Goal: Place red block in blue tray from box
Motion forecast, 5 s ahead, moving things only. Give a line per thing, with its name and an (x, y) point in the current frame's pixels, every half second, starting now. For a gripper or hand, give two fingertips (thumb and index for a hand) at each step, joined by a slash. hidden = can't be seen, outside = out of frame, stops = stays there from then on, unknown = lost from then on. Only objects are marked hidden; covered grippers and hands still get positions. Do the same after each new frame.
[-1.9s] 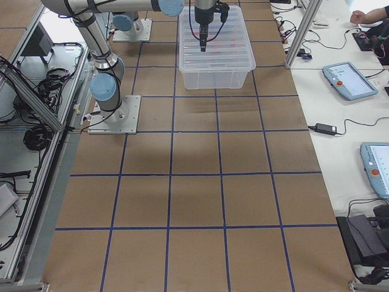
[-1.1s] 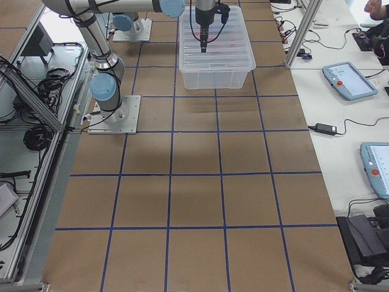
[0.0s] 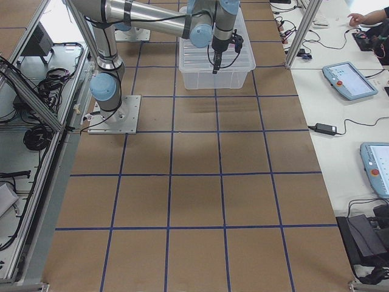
clear plastic box lid: (215, 38) (215, 38) (215, 40) (216, 42) (216, 45) (216, 53) (217, 59) (217, 62) (218, 64) stops
robot's left gripper: outside outside outside outside outside outside outside/(210, 6) (211, 9)/(213, 17) (211, 18)/(214, 26) (211, 25)/(214, 32) (208, 30)/(210, 38)
robot's right gripper: (215, 61)/(214, 73) (216, 65)/(215, 77) (215, 67)/(215, 79) (215, 71)/(215, 82) (216, 78)/(217, 90) (217, 88)/(219, 99) (217, 95)/(221, 107) (217, 99)/(221, 112) (217, 101)/(221, 113) (217, 100)/(221, 112) (220, 88)/(224, 101)

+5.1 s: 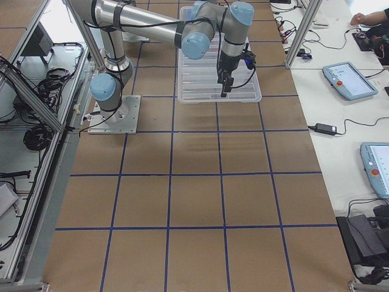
person's hand: (354, 24)/(350, 24) (354, 24)/(350, 24) (354, 24)/(350, 24) (353, 19)/(350, 19) (352, 8)/(349, 10) (351, 5)/(347, 7) (349, 7)/(346, 10) (348, 10)/(344, 12) stops
robot's left gripper: (208, 31)/(211, 39) (210, 33)/(213, 40) (210, 35)/(212, 41) (212, 35)/(213, 38) (215, 22)/(216, 25) (212, 7)/(213, 10) outside outside (209, 1)/(208, 4) (209, 9)/(208, 12) (210, 1)/(210, 7)
robot's right gripper: (220, 84)/(223, 97) (218, 78)/(221, 91) (219, 76)/(222, 89) (219, 75)/(221, 88) (219, 75)/(221, 89) (219, 77)/(221, 90) (219, 78)/(221, 91) (222, 85)/(224, 98) (223, 91)/(224, 104) (223, 102)/(223, 116) (223, 108)/(223, 122)

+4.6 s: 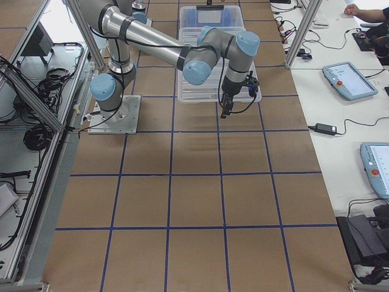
clear plastic box lid: (218, 65) (218, 65) (218, 65) (217, 63) (217, 59) (216, 50) (216, 46) (215, 42) stops
robot's left gripper: (209, 10)/(208, 12) outside/(210, 4) outside outside outside outside outside outside outside stops
robot's right gripper: (223, 104)/(223, 118) (223, 108)/(223, 122) (220, 108)/(220, 122) (220, 103)/(220, 117) (219, 98)/(219, 112) (220, 88)/(219, 100) (219, 78)/(218, 90) (218, 74)/(219, 86) (219, 73)/(220, 85) (228, 63)/(228, 74) (220, 47)/(218, 59)

